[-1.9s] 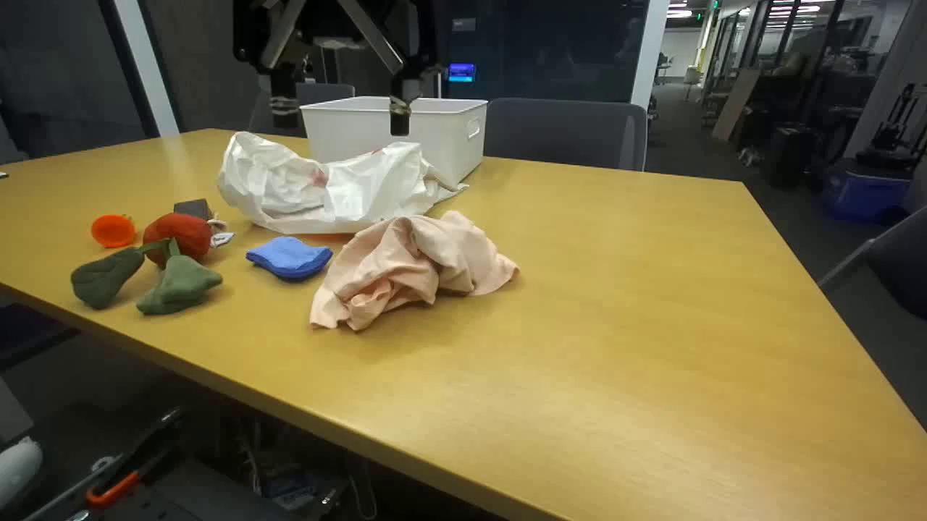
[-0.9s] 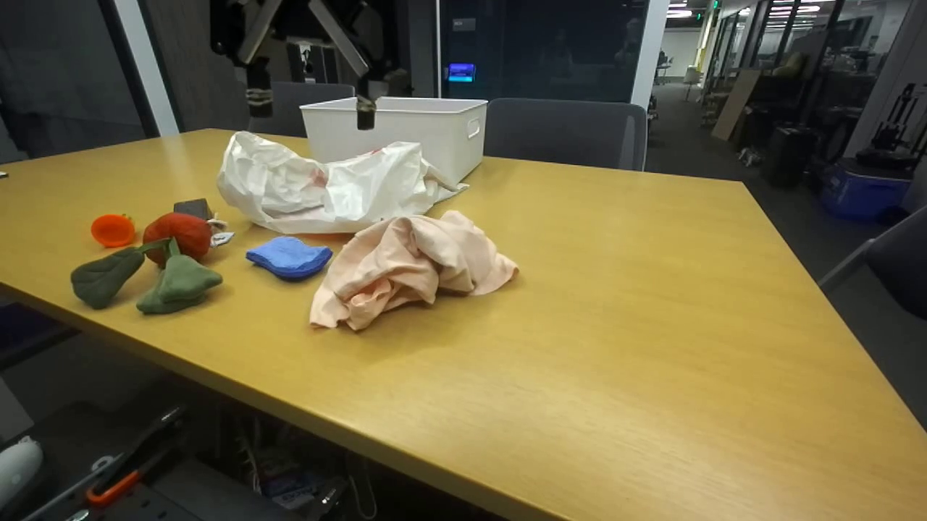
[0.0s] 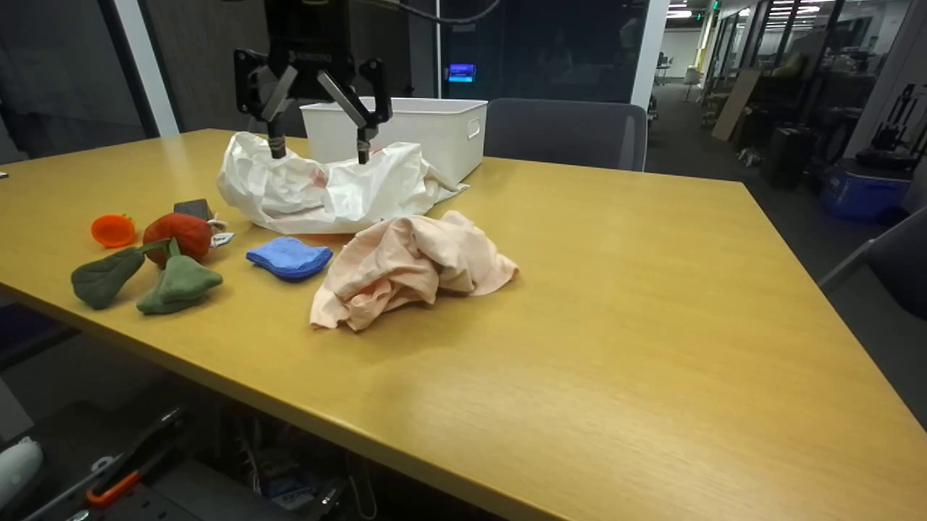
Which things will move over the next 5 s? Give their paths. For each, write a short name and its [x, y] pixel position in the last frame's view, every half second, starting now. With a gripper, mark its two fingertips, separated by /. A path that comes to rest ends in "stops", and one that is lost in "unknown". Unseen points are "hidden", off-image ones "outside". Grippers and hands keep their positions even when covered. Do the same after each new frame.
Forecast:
white plastic bag: [333, 188] [333, 188] [333, 188] [333, 188] [333, 188] [333, 188] [334, 188] [337, 184] [342, 174] [348, 165] [353, 155]
gripper: [363, 163]/[284, 159] [342, 161]/[270, 165] [338, 146]/[277, 155] [345, 164]/[291, 174] [348, 166]/[298, 178] [378, 176]/[340, 187] [368, 188]/[356, 190] [354, 167]/[351, 167] [373, 133]/[371, 132] [390, 125]/[390, 123] [412, 104]/[412, 103]

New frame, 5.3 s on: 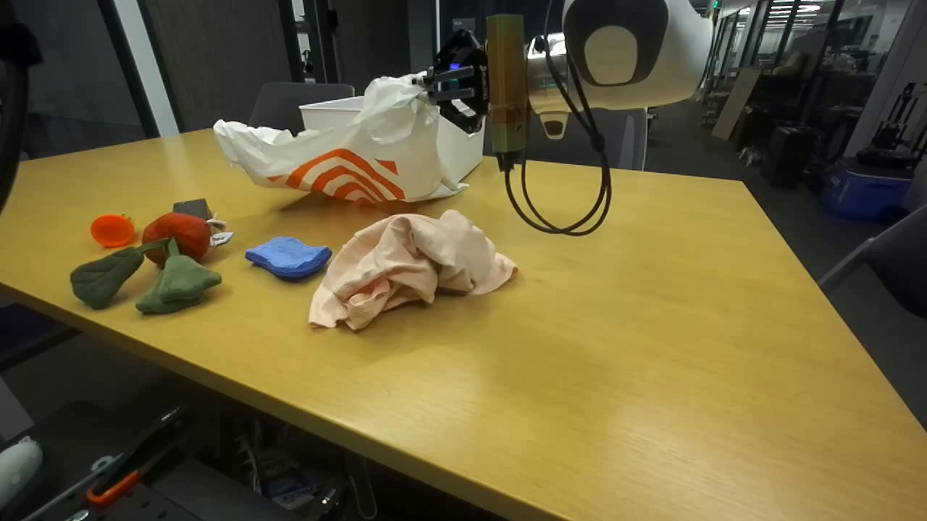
white plastic bag: [355, 151] [347, 166] [336, 184] stops
peach cloth: [408, 266] [408, 266] [408, 266] [408, 266] [408, 266] [407, 268] [406, 272] [404, 275] [402, 278] [404, 277] [416, 241]
gripper: [416, 101]/[414, 91] [414, 114]/[393, 72] [414, 80]/[364, 37] [444, 118]/[372, 103] [471, 122]/[389, 133] [446, 168]/[365, 165] [444, 232]/[369, 226] [446, 279]/[375, 278] [425, 302]/[370, 299] [403, 308]/[382, 306] [421, 264]/[413, 263]

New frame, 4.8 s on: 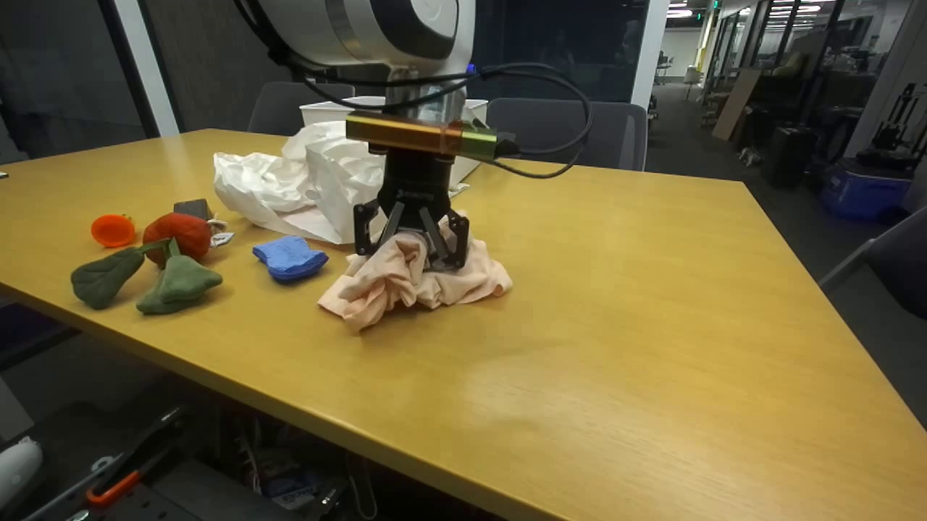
peach cloth: [413, 274] [420, 192] [346, 89] [275, 52] [215, 60] [204, 103] [262, 151] [295, 168] [289, 170] [291, 184] [308, 191]
gripper: [413, 295]/[399, 294] [421, 188]/[411, 189] [344, 56]/[335, 59] outside outside/[188, 3] [190, 72]/[183, 74] [294, 123]/[288, 127] [319, 157]/[312, 160] [308, 155]/[301, 158] [302, 170]/[294, 172] [333, 189]/[327, 191]

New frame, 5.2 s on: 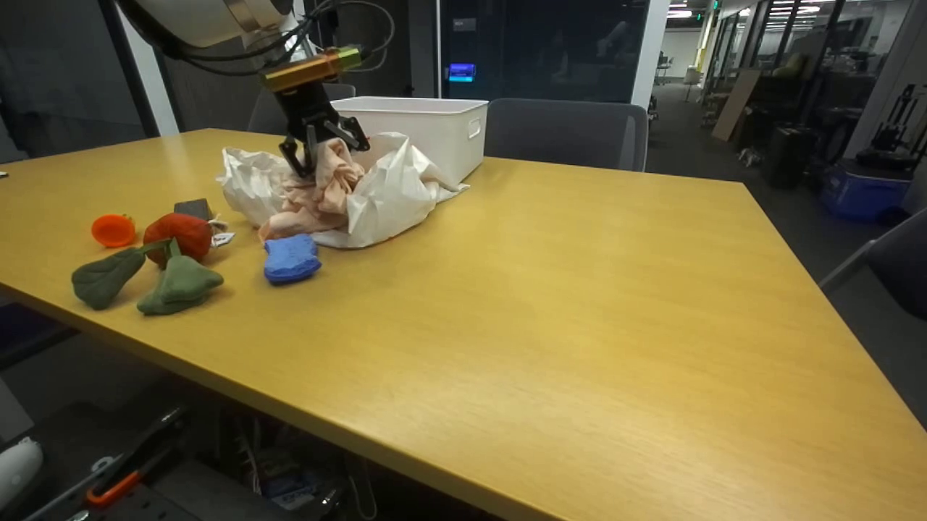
gripper: [347, 183]/[342, 186] [383, 187]/[366, 197] [388, 179]/[339, 194] [374, 141]/[310, 143] [369, 156]/[296, 150] [358, 171]/[288, 165] [283, 200]/[210, 194] [215, 217]/[135, 217] [236, 240]/[163, 250] [234, 252]/[162, 262] [208, 270]/[170, 275]

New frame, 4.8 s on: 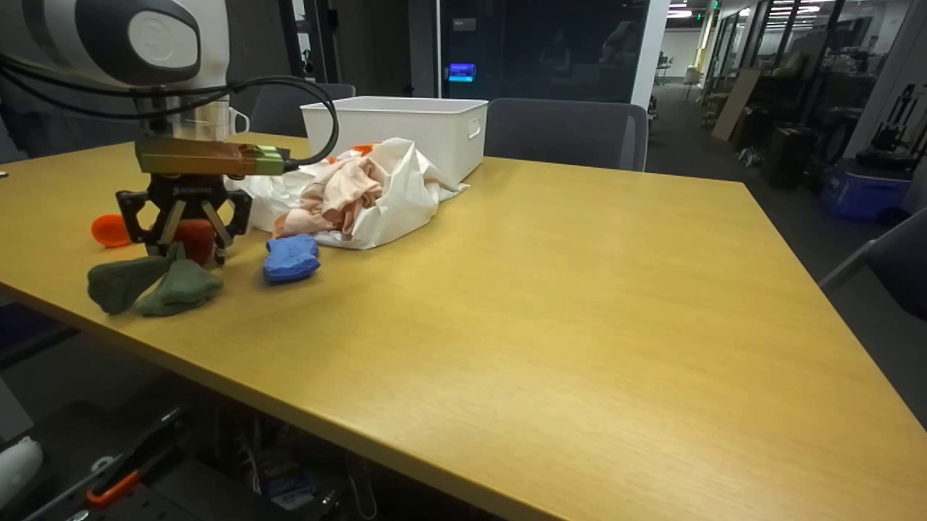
red plush radish with green leaves: [164, 268] [179, 259] [206, 220] [243, 196] [285, 191] [305, 194] stops
gripper: [218, 263]/[165, 270] [198, 271]/[188, 272] [213, 221]/[208, 222] [261, 172]/[257, 174] [301, 179]/[298, 181] [317, 185]/[315, 187] [323, 204]/[320, 207] [335, 192]/[315, 210] [334, 176]/[291, 201] [303, 169]/[248, 184] [266, 167]/[203, 176]

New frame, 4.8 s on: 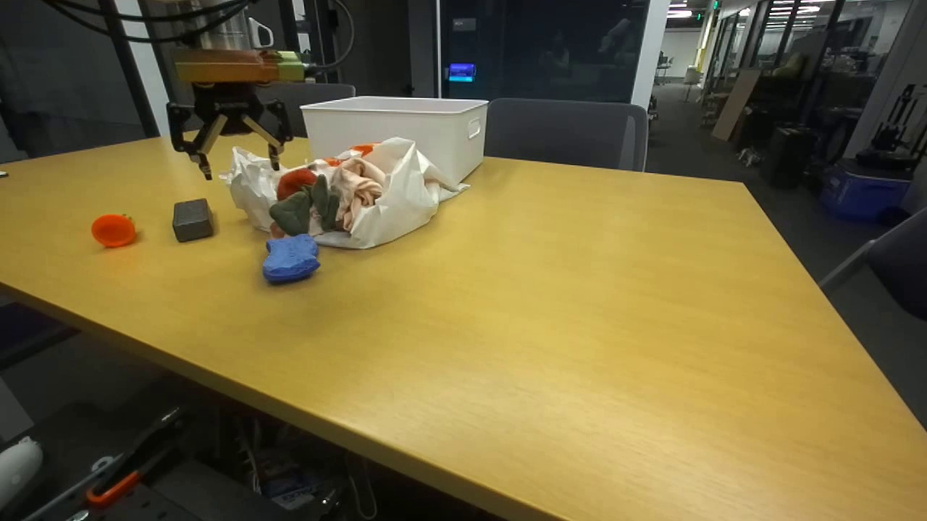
white plastic bag: [342, 192] [342, 192] [343, 193] [344, 193] [345, 194] [346, 194] [318, 182] [290, 171] [291, 180] [284, 181] [284, 181]
peach cloth: [336, 197] [336, 197] [336, 197] [336, 197] [336, 197] [336, 197] [307, 185] [278, 174] [269, 186] stops
red plush radish with green leaves: [304, 201] [304, 201] [304, 202] [303, 202] [303, 203] [303, 201] [279, 184] [255, 166] [236, 189] stops
gripper: [274, 170]/[212, 179] [260, 171]/[198, 179] [224, 181]/[164, 192] [261, 173]/[214, 195] [264, 193]/[239, 207] [255, 190]/[253, 192] [211, 157]/[208, 159] [171, 113]/[169, 115] [186, 143]/[178, 151] [187, 115]/[156, 148] [169, 109]/[126, 151]

